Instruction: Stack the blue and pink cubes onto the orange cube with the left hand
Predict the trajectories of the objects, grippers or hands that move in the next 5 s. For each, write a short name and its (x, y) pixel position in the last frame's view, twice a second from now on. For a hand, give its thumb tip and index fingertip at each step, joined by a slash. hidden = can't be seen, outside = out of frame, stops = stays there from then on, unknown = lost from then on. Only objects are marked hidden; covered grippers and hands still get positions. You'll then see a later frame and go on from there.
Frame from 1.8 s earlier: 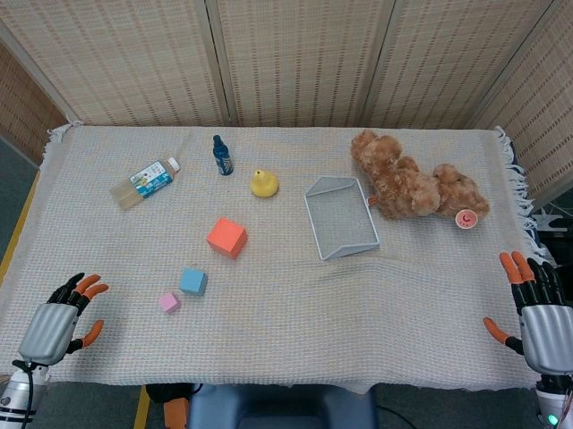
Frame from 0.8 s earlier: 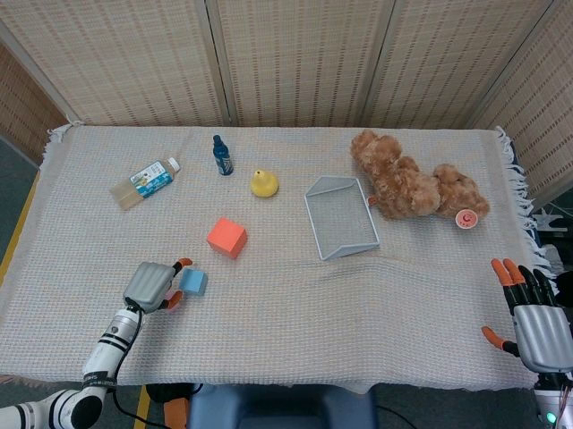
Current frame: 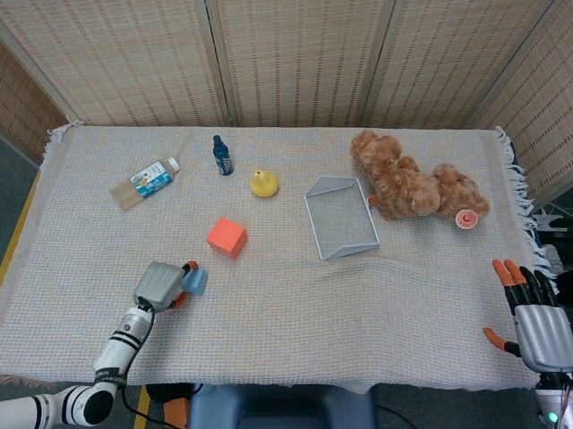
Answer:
blue cube: (194, 281) (193, 279) (191, 275) (184, 266) (186, 249) (207, 231) (224, 226) (230, 227) (226, 228) stops
left robot hand: (185, 292)/(196, 267) (184, 289)/(195, 265) (183, 283)/(190, 265) (177, 274)/(181, 260) (179, 257)/(182, 243) (200, 239)/(202, 227) (216, 235)/(221, 223) (221, 236)/(227, 223) (218, 237)/(222, 224) (215, 238)/(220, 226) (215, 240)/(224, 218)

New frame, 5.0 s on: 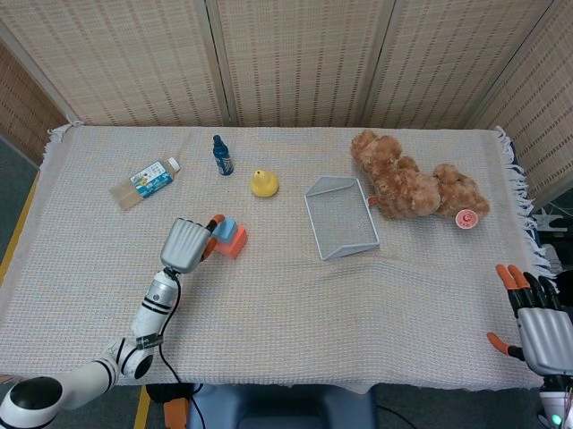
pink cube: (170, 303) (170, 303) (170, 303) (170, 303) (171, 304) (171, 304) (163, 296) (160, 266) (174, 236) (192, 223) (205, 220)
left robot hand: (215, 240)/(224, 218) (209, 250)/(217, 228) (175, 292)/(186, 267) (163, 311)/(176, 287) (165, 312)/(178, 291) (167, 311)/(177, 293) (160, 303)/(168, 286) (159, 274)/(164, 257) (172, 244)/(177, 226) (191, 231)/(195, 213) (203, 229)/(207, 210)
right robot hand: (488, 333)/(498, 265) (489, 332)/(500, 265) (482, 336)/(490, 268) (479, 337)/(485, 269) (479, 338)/(485, 269) (479, 338)/(486, 269) (479, 337)/(486, 269) (478, 336)/(485, 268) (483, 335)/(492, 267) (491, 336)/(501, 267) (496, 337)/(507, 268)

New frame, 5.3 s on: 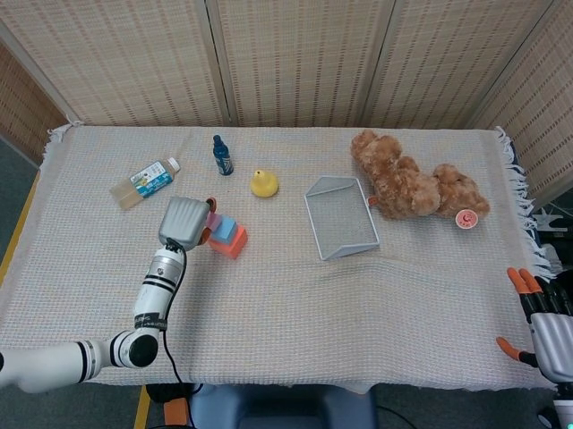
pink cube: (211, 221) (218, 223) (218, 223) (217, 223) (219, 223) (222, 225) (220, 225) stops
left robot hand: (209, 230)/(213, 211) (215, 231)/(220, 213) (215, 231)/(220, 214) (214, 231)/(219, 213) (216, 231)/(222, 212) (219, 234)/(227, 214) (216, 235)/(224, 214) (217, 234)/(224, 212) (217, 233)/(226, 210) (218, 234)/(228, 208) (209, 238)/(221, 205)

